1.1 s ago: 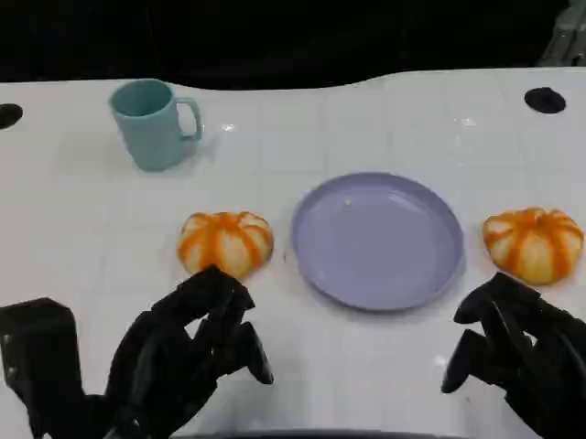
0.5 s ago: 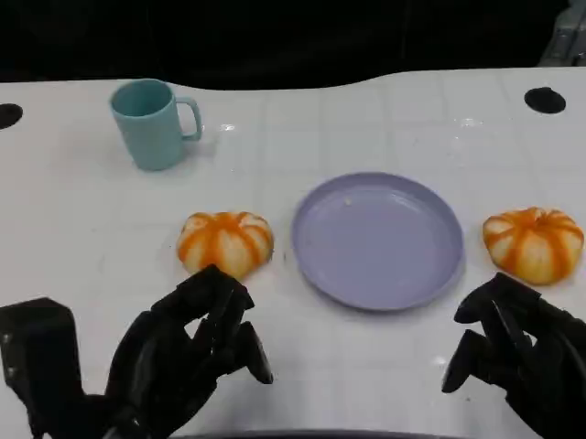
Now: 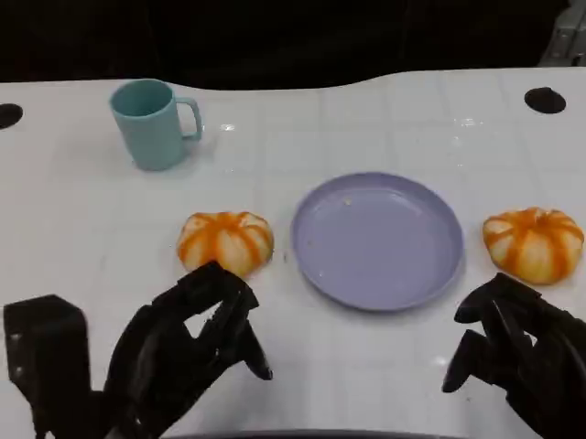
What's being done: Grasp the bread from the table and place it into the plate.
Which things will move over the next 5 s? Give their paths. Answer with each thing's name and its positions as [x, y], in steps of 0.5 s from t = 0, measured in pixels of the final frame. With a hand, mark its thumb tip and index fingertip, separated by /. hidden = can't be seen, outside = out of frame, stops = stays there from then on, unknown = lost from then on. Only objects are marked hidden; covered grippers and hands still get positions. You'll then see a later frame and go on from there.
orange striped bread roll: [225, 246] [225, 247] [225, 249] [225, 249] [225, 249] [225, 249] [226, 250] [226, 252] [235, 222] [263, 163] [351, 162]
left robot hand: [268, 377]/[255, 304] [248, 344]/[260, 258] [228, 312]/[266, 212] [219, 301]/[270, 205] [217, 291]/[259, 209] [218, 285]/[253, 213] [219, 282]/[252, 217] [220, 279]/[251, 221] [229, 256]/[254, 198] [255, 198]/[281, 139] [336, 197]/[368, 141]

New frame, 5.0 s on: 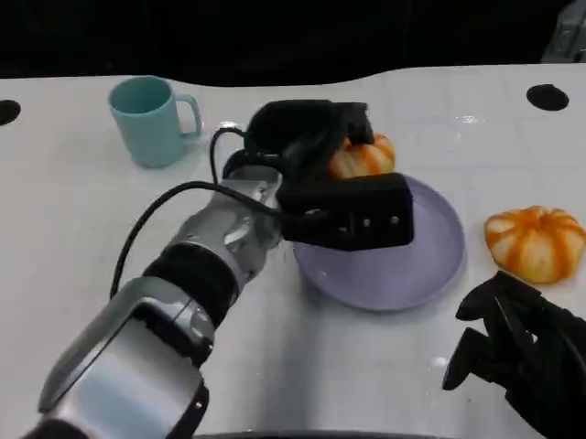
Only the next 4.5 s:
orange striped bread roll: [351, 162] [365, 188] [380, 219] [387, 242] [373, 263] stops
left robot hand: [336, 197]/[368, 141] [353, 222]/[383, 165] [365, 245]/[394, 184] [374, 240]/[400, 164] [391, 202]/[407, 132] [373, 203]/[376, 142] [322, 260]/[320, 197] [287, 333]/[271, 259] [275, 363]/[258, 286] [265, 387]/[247, 307]
right robot hand: [446, 387]/[459, 316] [441, 390]/[453, 318] [437, 392]/[448, 321] [437, 391]/[449, 321] [440, 391]/[451, 320] [443, 388]/[454, 318] [445, 388]/[457, 317] stops

